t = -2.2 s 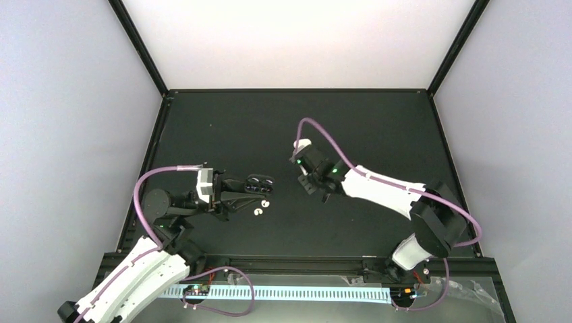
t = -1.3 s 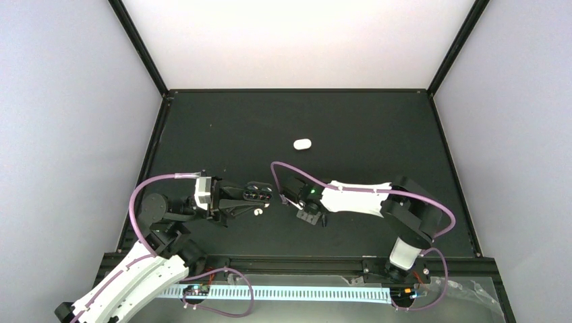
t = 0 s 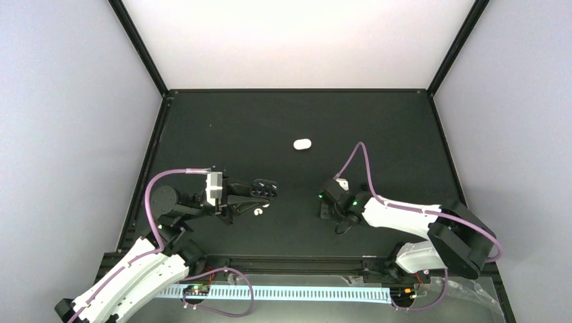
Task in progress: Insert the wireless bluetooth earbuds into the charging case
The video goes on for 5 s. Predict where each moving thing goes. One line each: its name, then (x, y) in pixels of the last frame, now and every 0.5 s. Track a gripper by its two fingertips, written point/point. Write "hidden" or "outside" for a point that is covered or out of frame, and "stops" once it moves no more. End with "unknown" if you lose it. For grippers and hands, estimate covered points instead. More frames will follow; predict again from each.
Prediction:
black charging case: (264, 188) (264, 188) (265, 187) (265, 187) (266, 187) (266, 187) (267, 187) (268, 187) (281, 181) (285, 176) (288, 173)
black earbud: (320, 214) (317, 212) (316, 211) (315, 210) (315, 210) hidden hidden (324, 187) (329, 185) (323, 186) (311, 184)
left gripper: (269, 189)/(270, 201) (270, 189)/(271, 200) (270, 188)/(271, 199) (270, 188)/(271, 199) (270, 188)/(271, 199) (271, 188)/(271, 199) (271, 188)/(272, 199) (273, 187)/(273, 198) (286, 182)/(285, 193) (291, 177)/(290, 189) (293, 175)/(293, 187)
right gripper: (322, 203)/(322, 219) (317, 194)/(317, 210) (315, 192)/(317, 209) (312, 194)/(317, 211) (308, 196)/(315, 213) (303, 199)/(310, 216) (308, 199)/(314, 213) (323, 186)/(324, 190) (328, 183)/(328, 186) (322, 184)/(322, 188) (310, 182)/(310, 185)

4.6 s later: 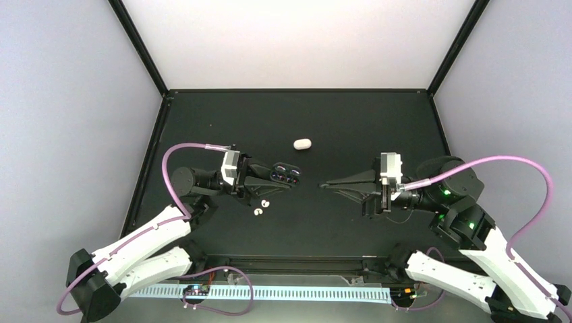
black charging case: (285, 174) (290, 173) (290, 173) (290, 172) (290, 172) (290, 173) (287, 175) (276, 185) (270, 193) stops
black earbud: (322, 186) (307, 183) (302, 181) (298, 179) (296, 179) (296, 179) (294, 181) (283, 190) (277, 198) stops
left gripper: (291, 176)/(291, 187) (294, 175)/(294, 186) (294, 175)/(294, 186) (294, 175)/(294, 186) (294, 175)/(294, 186) (294, 175)/(294, 186) (292, 177)/(292, 189) (282, 187)/(282, 198) (276, 194)/(276, 205) stops
right gripper: (321, 183)/(321, 187) (306, 181)/(306, 185) (302, 179)/(302, 182) (298, 177)/(298, 180) (307, 169)/(304, 179) (325, 159)/(319, 178) (344, 138)/(329, 159) (359, 169)/(350, 181) (367, 176)/(361, 188) (366, 170)/(361, 183) (363, 167)/(357, 179)

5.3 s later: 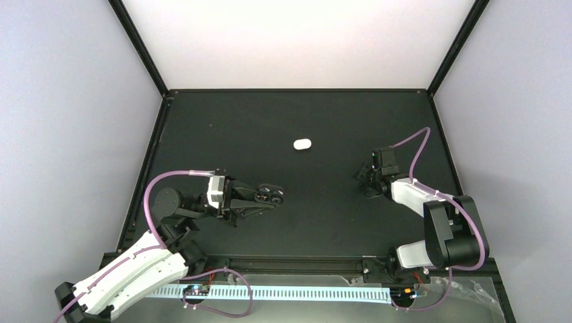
black earbud: (361, 187) (349, 190) (349, 190) (347, 190) (342, 186) (339, 183) stops
right gripper: (360, 166)/(354, 178) (349, 169)/(342, 179) (356, 173)/(352, 186) (351, 177)/(347, 191) (341, 173)/(338, 186) (333, 163)/(330, 177) (332, 159)/(329, 175) (330, 164)/(329, 180) stops

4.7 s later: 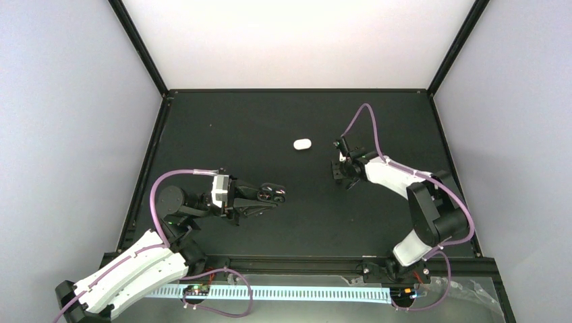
black charging case: (273, 194) (273, 193) (273, 193) (273, 193) (273, 193) (272, 193) (272, 194) (271, 193) (280, 188) (287, 191) (287, 196)
black earbud: (280, 198) (280, 198) (280, 198) (280, 198) (280, 198) (279, 198) (279, 198) (278, 197) (286, 194) (292, 197) (293, 203)
black earbud: (339, 182) (338, 182) hidden hidden hidden hidden hidden (339, 153) (326, 185) (307, 202) (293, 202)
left gripper: (278, 195)/(278, 206) (278, 194)/(278, 205) (278, 194)/(278, 205) (278, 194)/(278, 205) (278, 194)/(278, 205) (277, 194)/(277, 206) (277, 195)/(277, 206) (276, 194)/(276, 205) (285, 189)/(285, 200) (291, 193)/(289, 203) (292, 198)/(290, 209)
right gripper: (332, 163)/(335, 179) (326, 164)/(329, 180) (327, 164)/(330, 180) (329, 164)/(331, 180) (330, 163)/(333, 180) (332, 163)/(334, 180) (336, 162)/(338, 180) (338, 151)/(339, 157) (326, 183)/(328, 187) (308, 200)/(309, 203) (293, 200)/(295, 204)

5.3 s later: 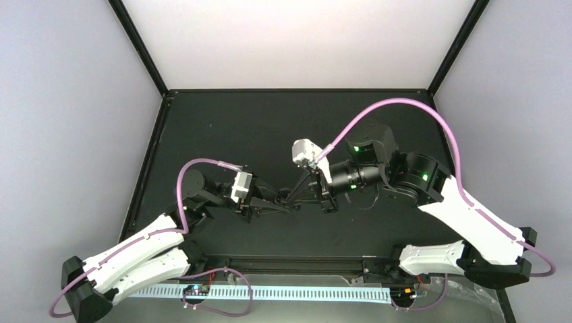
black charging case: (288, 199) (289, 201) (289, 202) (289, 202) (289, 202) (289, 202) (288, 202) (284, 172) (272, 149) (254, 140) (245, 138)
left gripper: (292, 201)/(290, 211) (293, 203)/(290, 212) (293, 203)/(290, 213) (293, 203)/(291, 214) (293, 203)/(291, 214) (293, 203)/(291, 214) (293, 202)/(291, 212) (289, 170)/(290, 179) (277, 146)/(279, 154) (260, 138)/(262, 144) (251, 135)/(253, 141)
right gripper: (285, 200)/(288, 203) (282, 201)/(285, 204) (282, 201)/(284, 204) (279, 202)/(283, 205) (281, 196)/(289, 206) (296, 177)/(297, 193) (301, 172)/(292, 187) (315, 172)/(308, 181) (326, 176)/(326, 186) (327, 188)/(333, 203) (328, 191)/(338, 210)

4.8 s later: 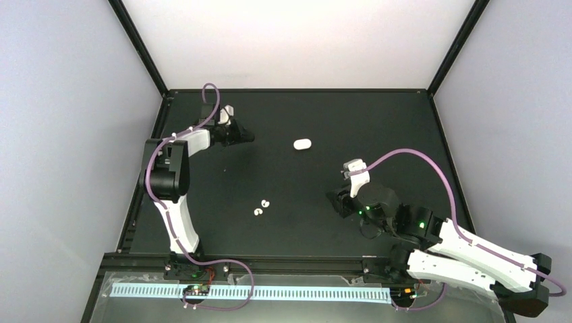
left gripper: (252, 134)/(254, 139) (249, 136)/(251, 145) (247, 135)/(250, 148) (246, 133)/(250, 149) (240, 142)/(246, 156) (240, 157)/(244, 170) (240, 157)/(245, 170) (251, 151)/(255, 164) (281, 133)/(282, 147) (299, 129)/(299, 143) (309, 135)/(309, 147)
right gripper: (327, 192)/(337, 211) (328, 191)/(339, 209) (327, 181)/(337, 200) (323, 165)/(332, 183) (309, 130)/(307, 147) (301, 113)/(297, 129) (302, 123)/(295, 140) (308, 135)/(305, 151) (326, 153)/(334, 167) (337, 163)/(349, 177) (343, 168)/(355, 184)

